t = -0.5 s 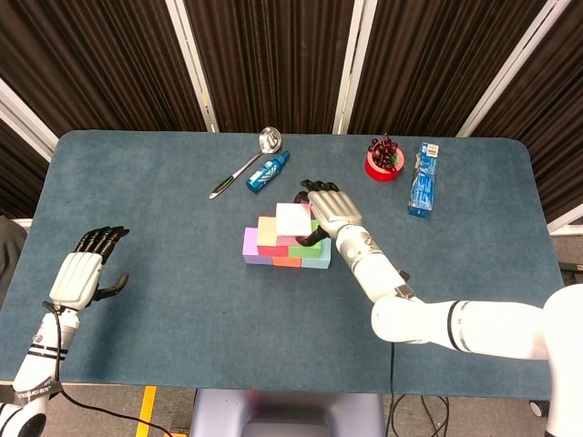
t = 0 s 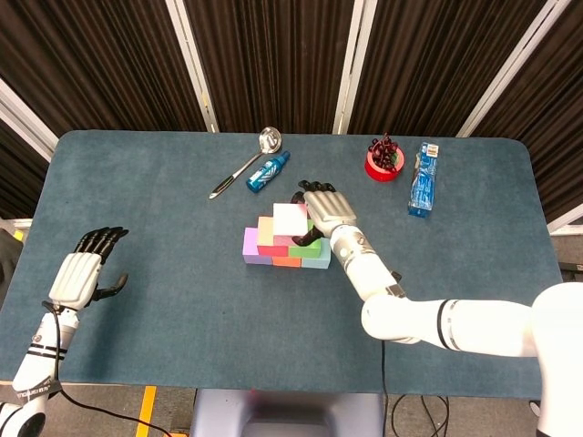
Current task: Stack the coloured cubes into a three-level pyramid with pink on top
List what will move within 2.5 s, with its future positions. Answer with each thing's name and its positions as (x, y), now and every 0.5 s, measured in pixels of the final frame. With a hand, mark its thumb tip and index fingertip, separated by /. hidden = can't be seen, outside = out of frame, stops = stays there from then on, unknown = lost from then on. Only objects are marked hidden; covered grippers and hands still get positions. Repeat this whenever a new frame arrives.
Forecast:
left robot hand: (126, 275)/(128, 231) (126, 276)/(128, 232) (125, 276)/(127, 232) (125, 276)/(126, 232) (125, 276)/(126, 232) (108, 273)/(106, 227)
right robot hand: (293, 239)/(292, 201) (294, 238)/(293, 201) (293, 239)/(292, 201) (292, 240)/(291, 202) (294, 242)/(291, 195) (327, 241)/(325, 184)

